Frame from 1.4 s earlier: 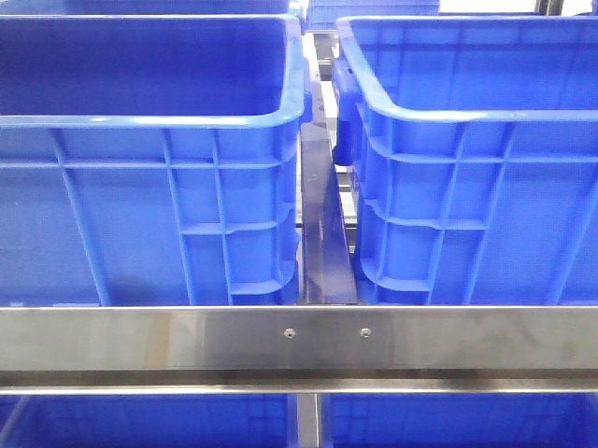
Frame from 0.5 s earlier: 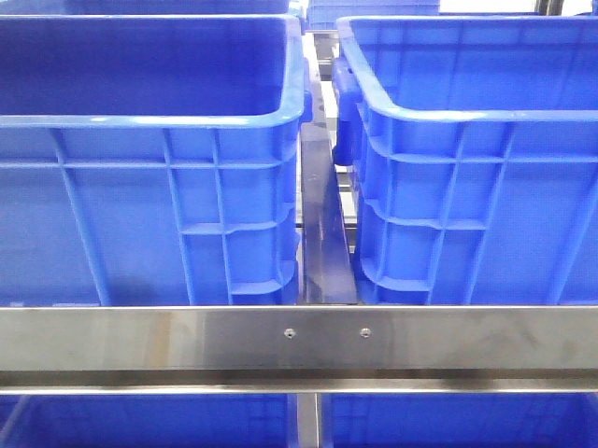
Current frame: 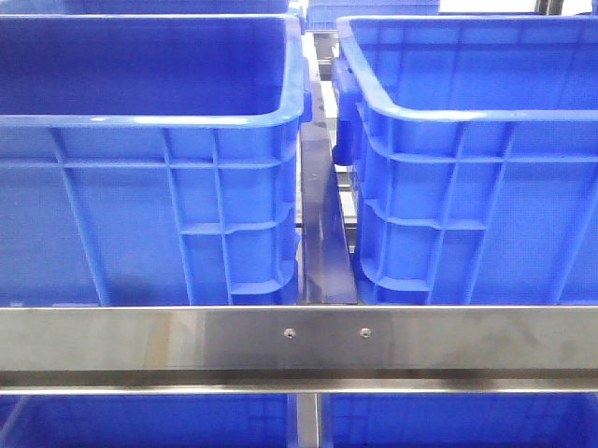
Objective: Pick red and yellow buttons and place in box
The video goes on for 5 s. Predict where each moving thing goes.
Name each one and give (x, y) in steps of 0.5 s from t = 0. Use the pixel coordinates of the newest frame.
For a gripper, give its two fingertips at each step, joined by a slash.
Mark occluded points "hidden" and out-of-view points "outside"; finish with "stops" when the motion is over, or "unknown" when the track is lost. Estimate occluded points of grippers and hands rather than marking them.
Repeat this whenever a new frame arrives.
left gripper: outside outside outside (49, 126)/(121, 123) (59, 149)/(117, 148) (69, 173)/(113, 172) (75, 187)/(110, 187) outside outside outside outside

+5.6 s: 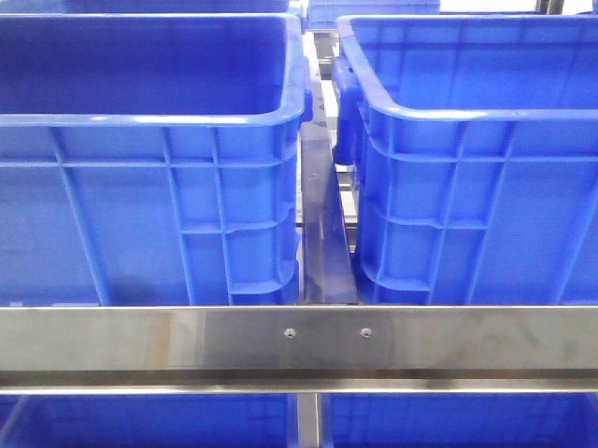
right gripper: outside outside outside outside outside outside outside (462, 7)/(488, 15) (470, 55)/(498, 60) (478, 102)/(509, 105) (483, 114)/(515, 115)

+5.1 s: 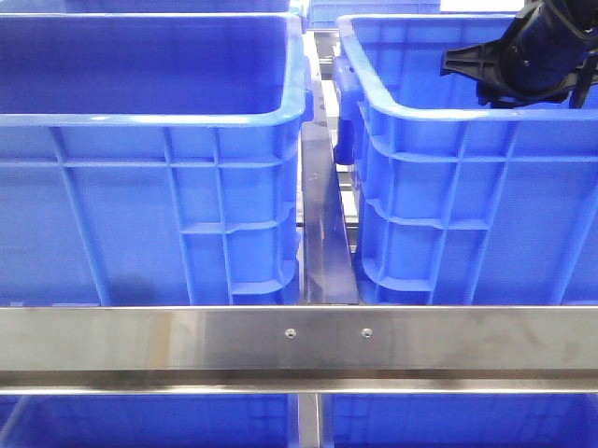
left gripper: outside outside outside outside outside outside outside outside outside (0, 105)/(30, 103) (0, 166)/(32, 166)
right gripper: (484, 114)/(516, 116) (475, 134)/(506, 136) (456, 141)/(509, 143) (448, 90)/(517, 93) (453, 35)/(521, 39) outside outside outside outside outside outside

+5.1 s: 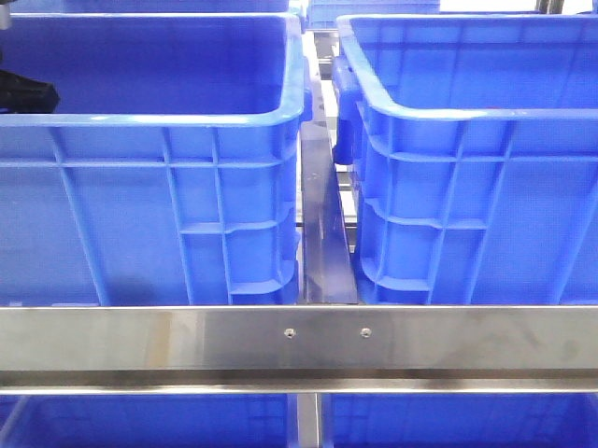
left gripper: (0, 182)/(33, 182) (0, 198)/(14, 198) (0, 126)/(15, 126) outside outside outside outside outside outside outside outside

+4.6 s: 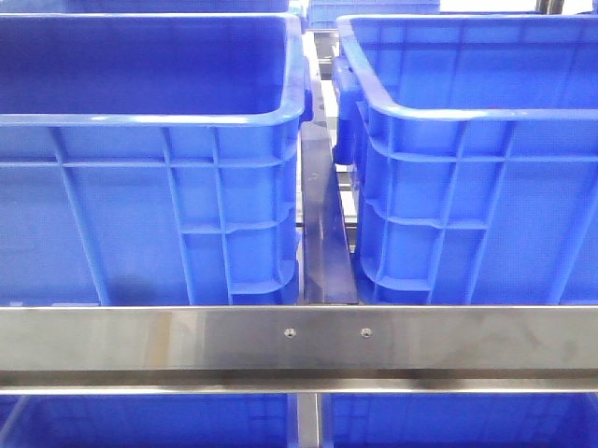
right gripper: outside outside outside outside outside outside outside (585, 97)/(596, 99) (575, 112)/(596, 114) (568, 126)/(596, 128) (566, 135)/(596, 137)

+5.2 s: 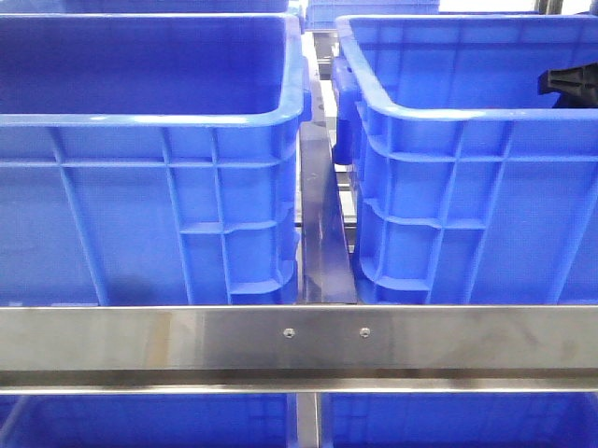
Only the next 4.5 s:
right gripper: (565, 137)/(596, 139) (547, 133)/(596, 137) (557, 89)/(596, 93) outside outside outside outside outside outside outside

